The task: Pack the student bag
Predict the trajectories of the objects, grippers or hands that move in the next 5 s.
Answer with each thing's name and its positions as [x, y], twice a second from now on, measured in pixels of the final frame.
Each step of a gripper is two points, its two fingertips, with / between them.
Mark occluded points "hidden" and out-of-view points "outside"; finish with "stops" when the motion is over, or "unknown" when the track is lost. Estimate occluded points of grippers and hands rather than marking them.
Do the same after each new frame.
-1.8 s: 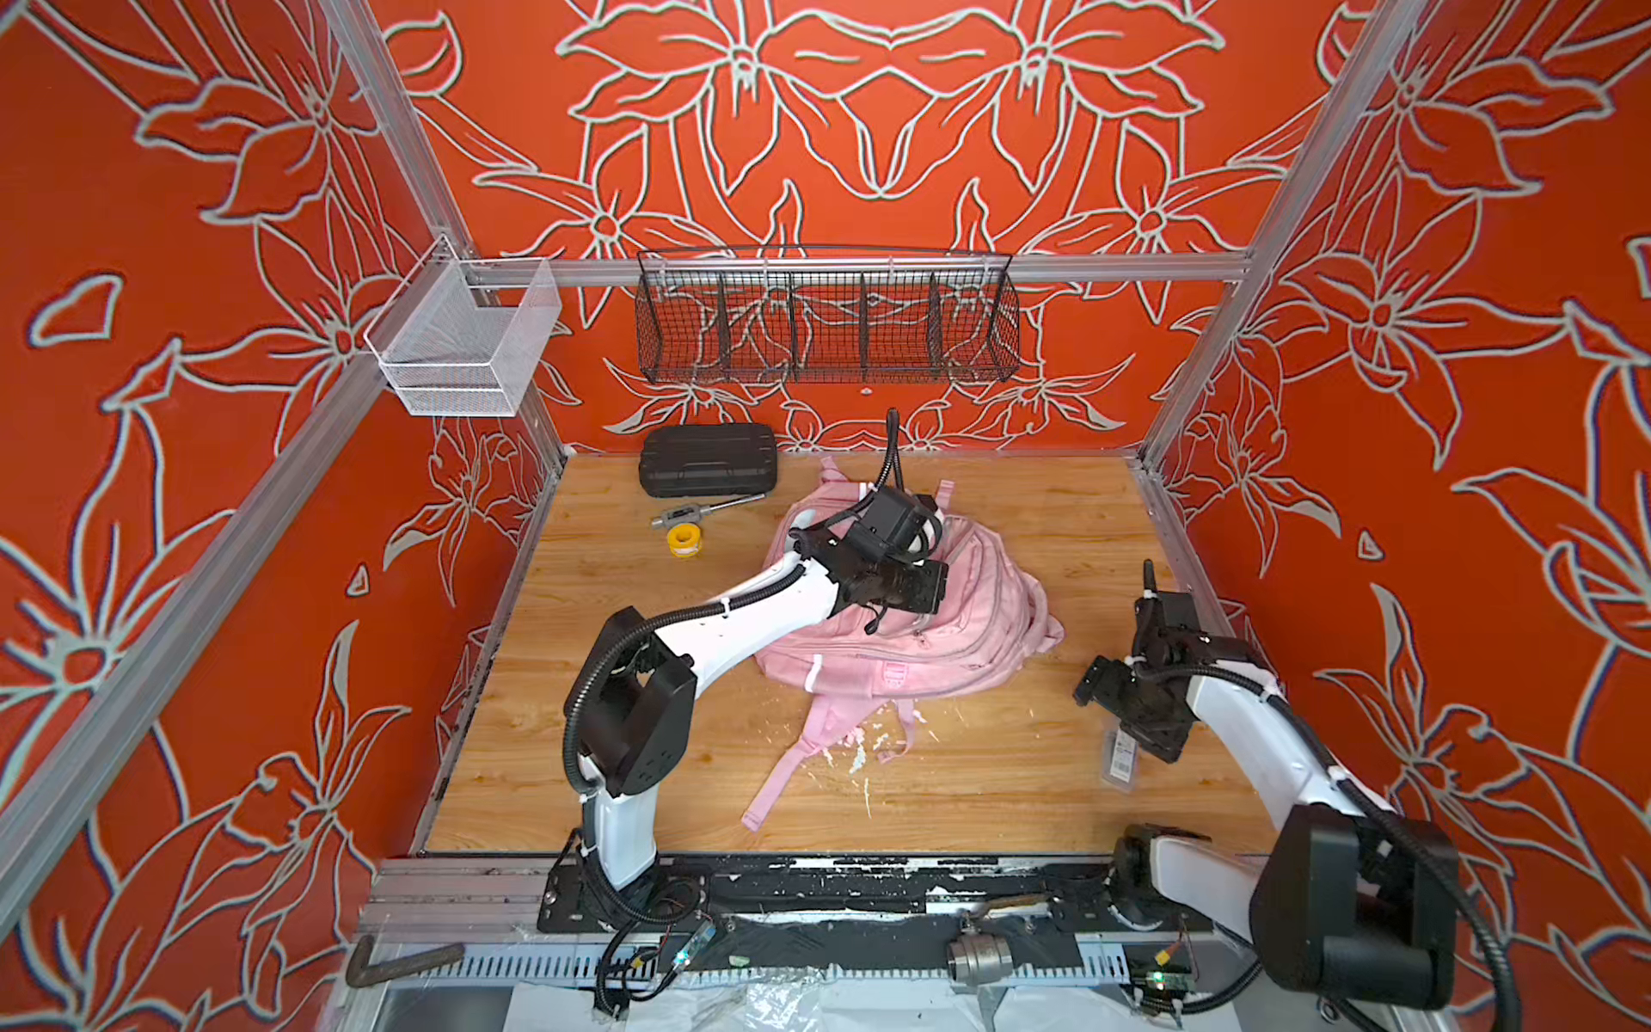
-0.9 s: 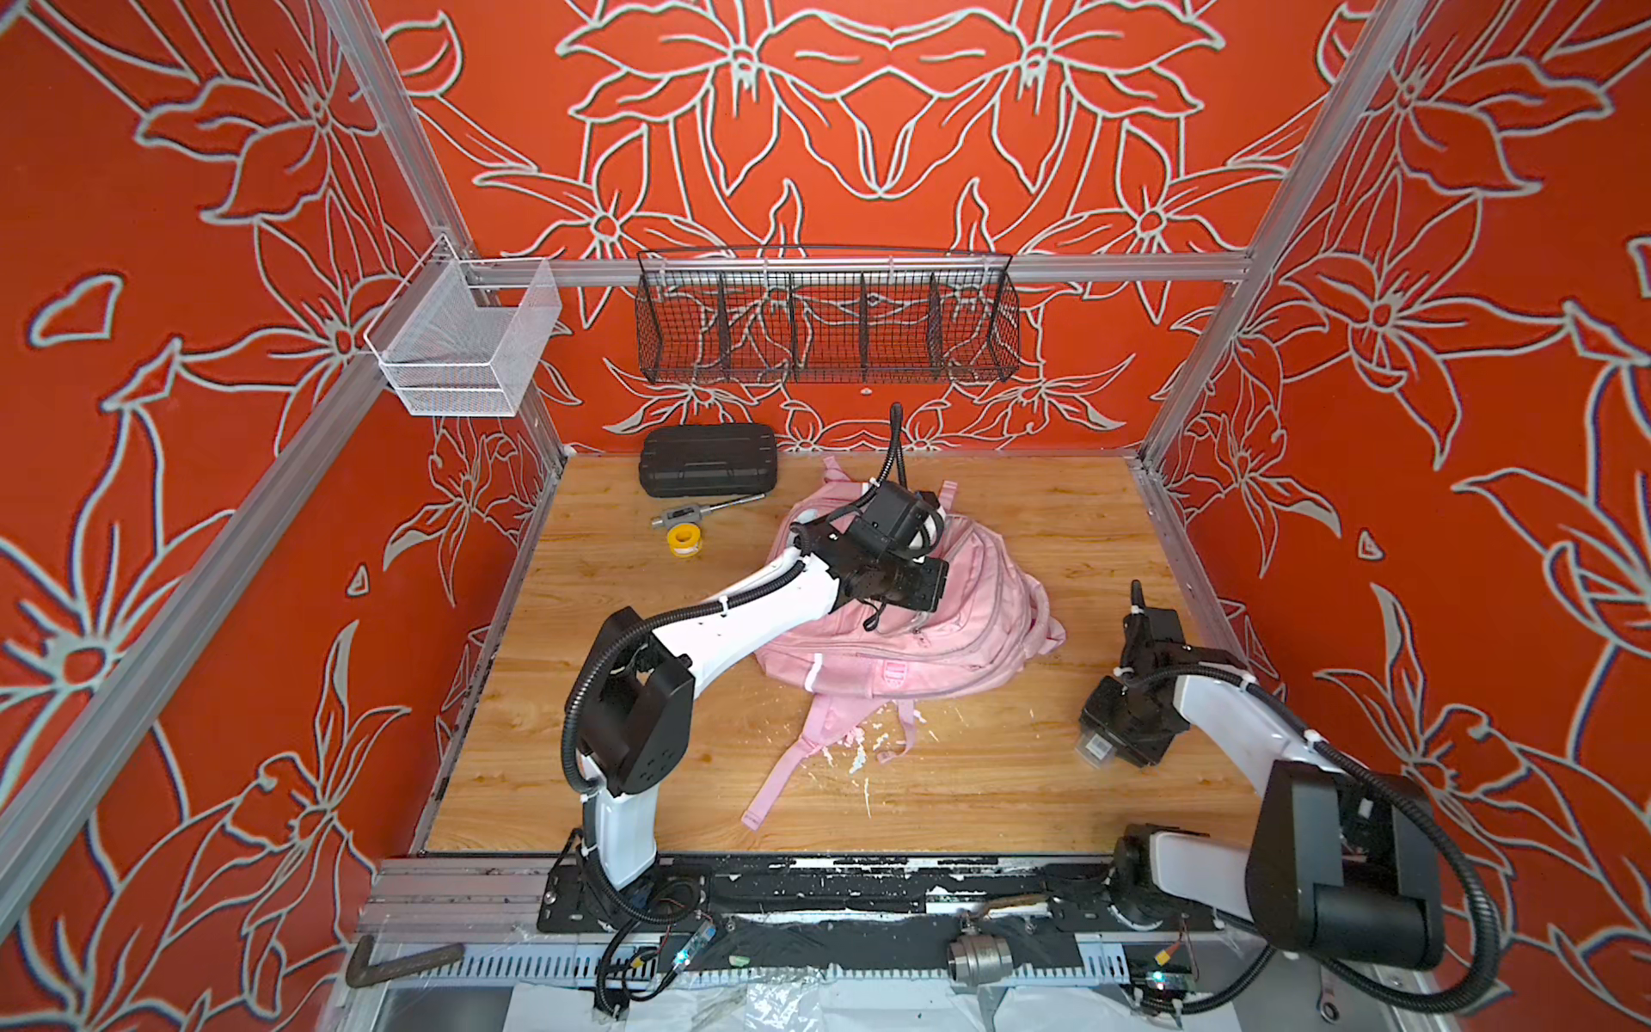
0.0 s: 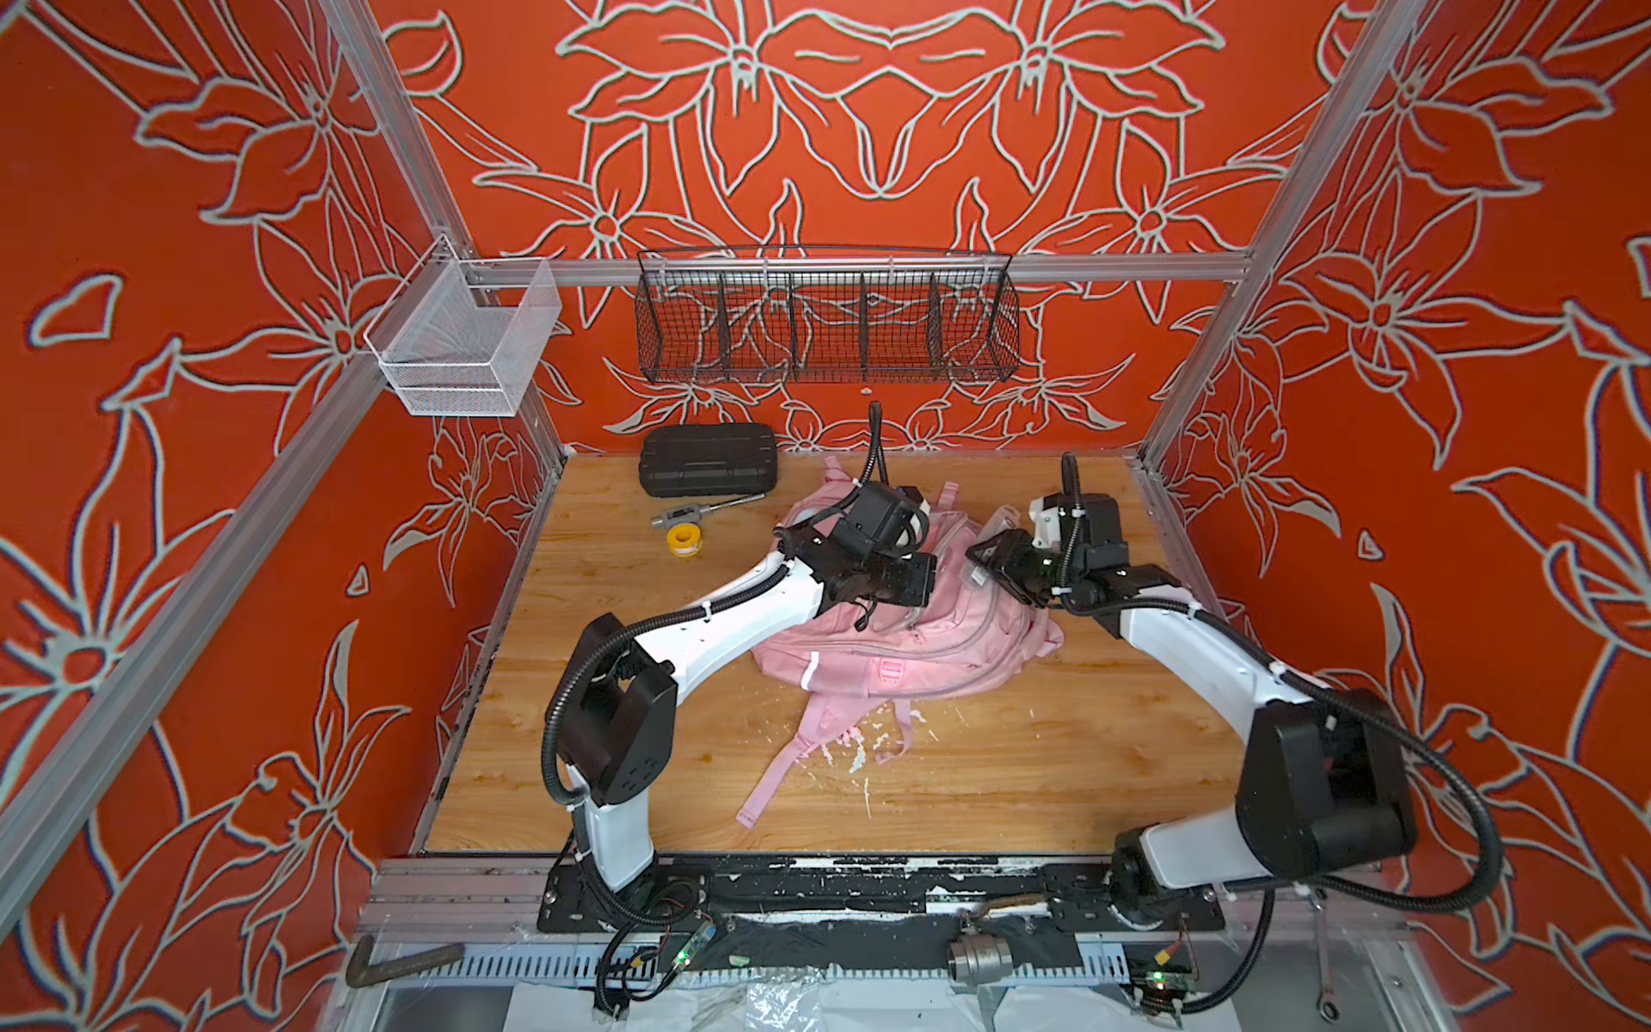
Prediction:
small clear plastic case: [991, 547] [961, 556] [942, 575] hidden hidden hidden hidden hidden hidden hidden hidden
robot's left gripper: [930, 584]/[932, 585] [929, 585]/[931, 585] [925, 580]/[927, 580] [927, 580]/[929, 580] [916, 562]/[954, 590] [885, 618]/[894, 662] [905, 623]/[906, 623] [918, 618]/[918, 620] [918, 623]/[918, 625] [927, 616]/[928, 617] [956, 615]/[957, 616]
robot's right gripper: [968, 549]/[984, 565] [939, 549]/[955, 563] [906, 559]/[938, 581] [949, 559]/[998, 576] [1022, 562]/[1078, 574] [991, 610]/[1021, 602] [974, 636]/[993, 620] [940, 644]/[953, 624] [932, 638]/[943, 622] [939, 634]/[953, 616] [955, 632]/[966, 616]

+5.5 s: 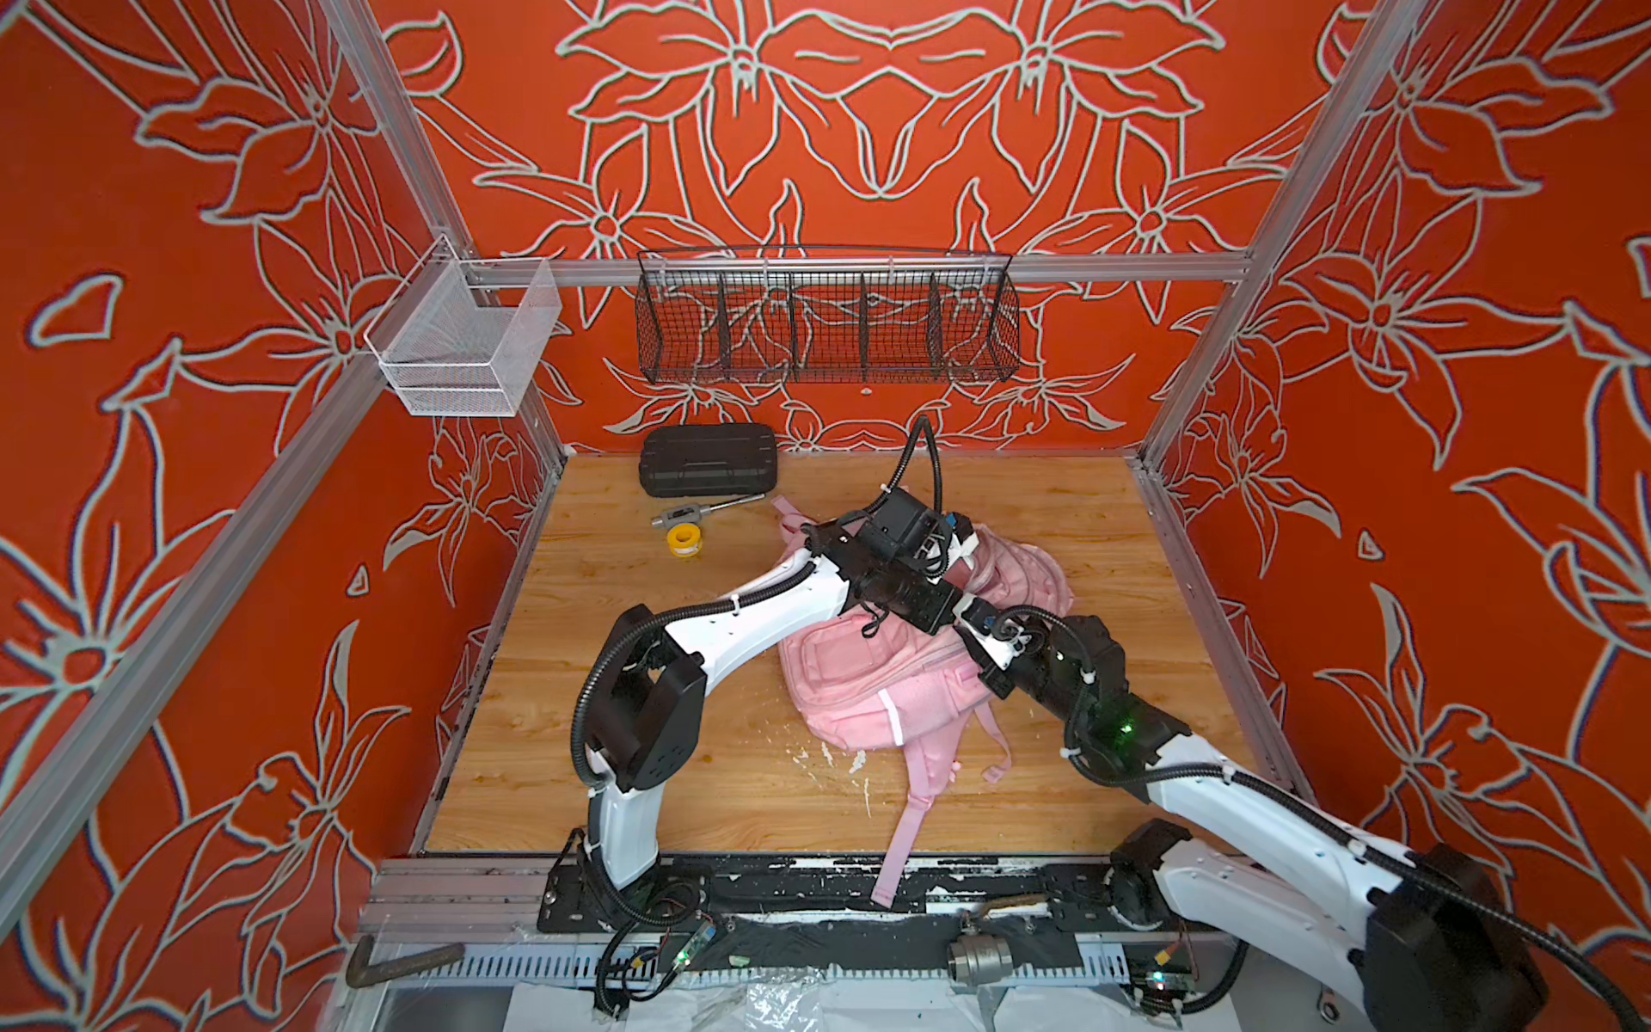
pink backpack: [911, 635] [911, 635] [911, 637] [905, 637] [903, 640] [885, 640] [895, 628] [911, 601] stops
robot's left gripper: [958, 617]/[959, 618] [959, 614]/[960, 615] [960, 620]/[961, 621] [953, 627]/[954, 628] [946, 633]/[947, 634] [922, 635]/[922, 636] [921, 634]/[922, 635] [894, 584]/[915, 613] [897, 584]/[948, 570] [933, 635]/[960, 597] [941, 619]/[942, 617]
robot's right gripper: [955, 624]/[970, 607] [959, 617]/[974, 604] [976, 621]/[987, 613] [960, 629]/[975, 615] [958, 626]/[960, 624] [981, 605]/[983, 604] [994, 608]/[996, 607] [977, 617]/[980, 615] [975, 616]/[977, 614] [977, 623]/[979, 621] [982, 629]/[984, 627]

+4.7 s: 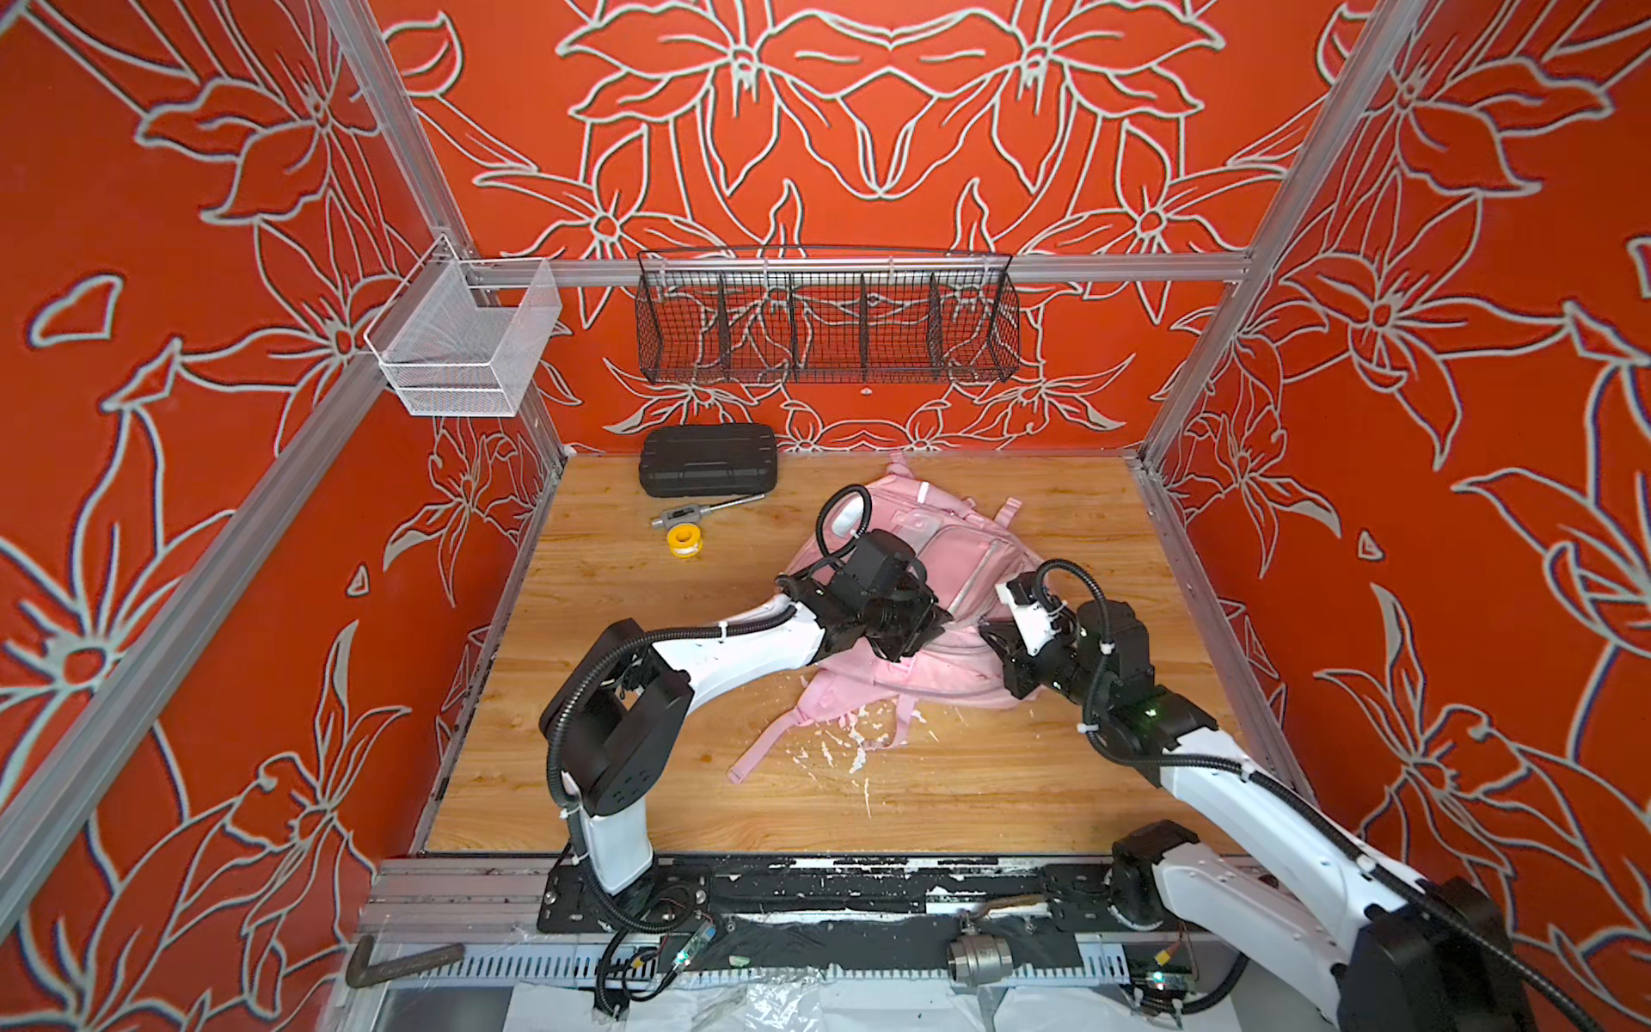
robot's left gripper: [941, 626]/[948, 615] [922, 613]/[924, 611] [869, 602]/[871, 600] [827, 566]/[850, 548] [892, 600]/[918, 573] [916, 614]/[937, 588] [920, 610]/[921, 608] [911, 611]/[912, 609] [906, 602]/[928, 583] [693, 601]/[759, 595] [637, 633]/[698, 628]
robot's right gripper: [978, 627]/[980, 625] [1000, 617]/[1003, 615] [1004, 603]/[1007, 601] [964, 632]/[966, 630] [961, 635]/[963, 633] [963, 633]/[965, 631] [977, 636]/[979, 634] [1001, 623]/[1004, 621] [1006, 612]/[1042, 594] [1053, 584]/[1117, 579] [1037, 605]/[1095, 602]

